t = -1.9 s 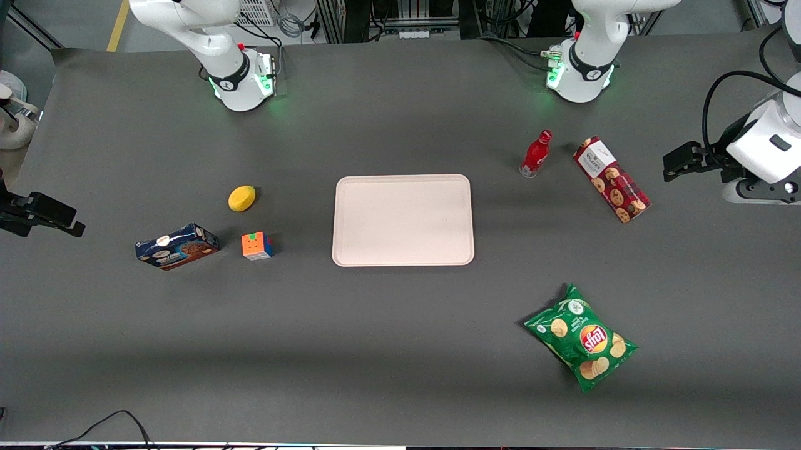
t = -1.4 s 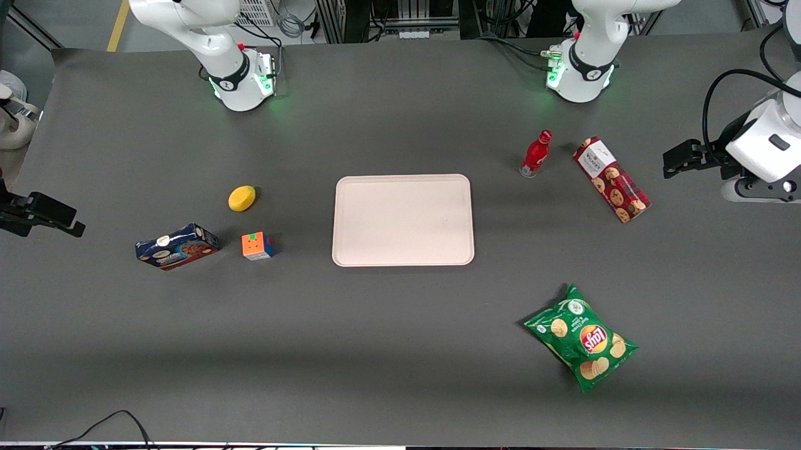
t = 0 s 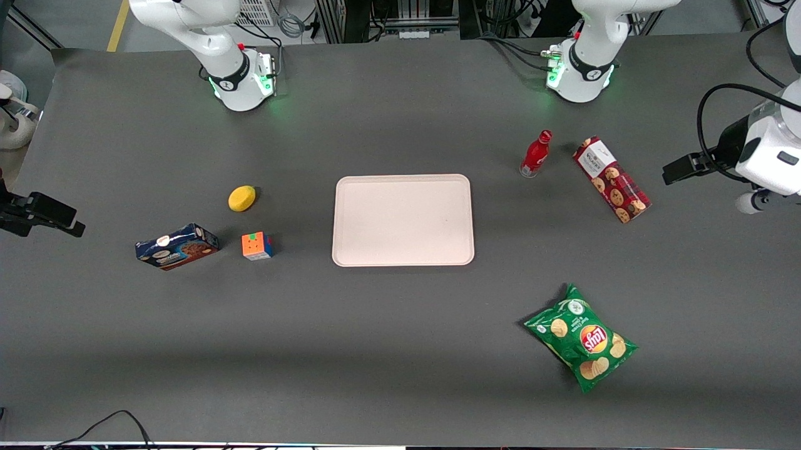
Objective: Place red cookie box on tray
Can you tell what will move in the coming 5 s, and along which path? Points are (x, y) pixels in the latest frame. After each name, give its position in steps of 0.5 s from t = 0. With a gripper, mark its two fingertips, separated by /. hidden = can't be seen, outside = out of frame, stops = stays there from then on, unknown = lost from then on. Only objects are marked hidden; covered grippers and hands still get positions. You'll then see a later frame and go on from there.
red cookie box: (612, 180) (612, 180) (612, 180) (612, 180) (612, 180) (612, 180) (612, 180) (612, 180) (631, 180) (652, 179) (663, 167)
gripper: (668, 179)/(717, 167) (662, 179)/(705, 160) (650, 171)/(685, 152) (631, 165)/(660, 148) (613, 170)/(640, 154) (608, 183)/(632, 167) (599, 183)/(623, 166) (593, 181)/(609, 170) (600, 183)/(606, 179) (625, 184)/(633, 180) (657, 160)/(667, 155)

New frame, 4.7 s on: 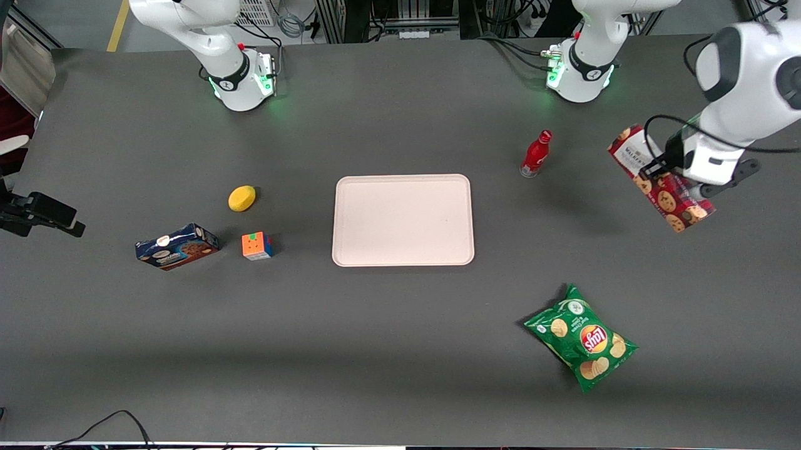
red cookie box: (661, 179) (651, 162) (589, 156) (495, 160) (456, 174) (455, 192) (455, 202) (455, 207) stops
gripper: (641, 177)/(649, 172) (652, 155)/(663, 150) (562, 140)/(574, 139) (486, 143)/(496, 144) (446, 159)/(456, 160) (446, 184)/(455, 184) (449, 195)/(458, 195) (446, 204)/(456, 203) (436, 208)/(467, 204) (435, 215)/(467, 211) (453, 213)/(492, 212)

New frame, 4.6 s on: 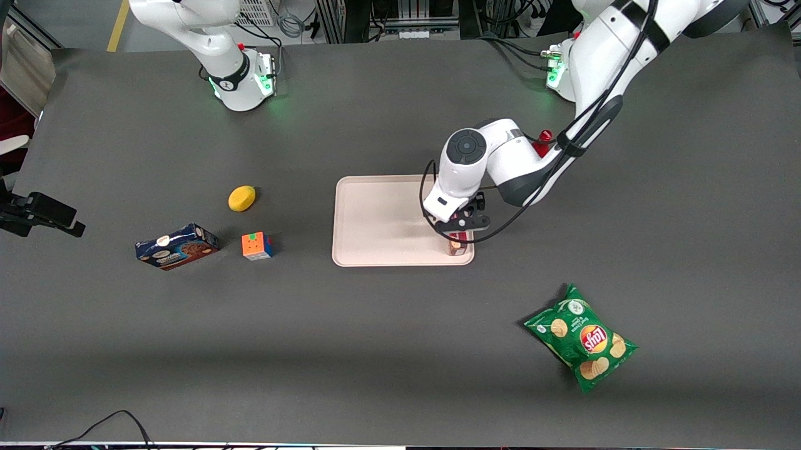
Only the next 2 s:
gripper: (436, 217)/(468, 214) (458, 207)/(498, 206) (542, 177)/(594, 179) (655, 173)/(710, 169) (648, 174)/(701, 170)

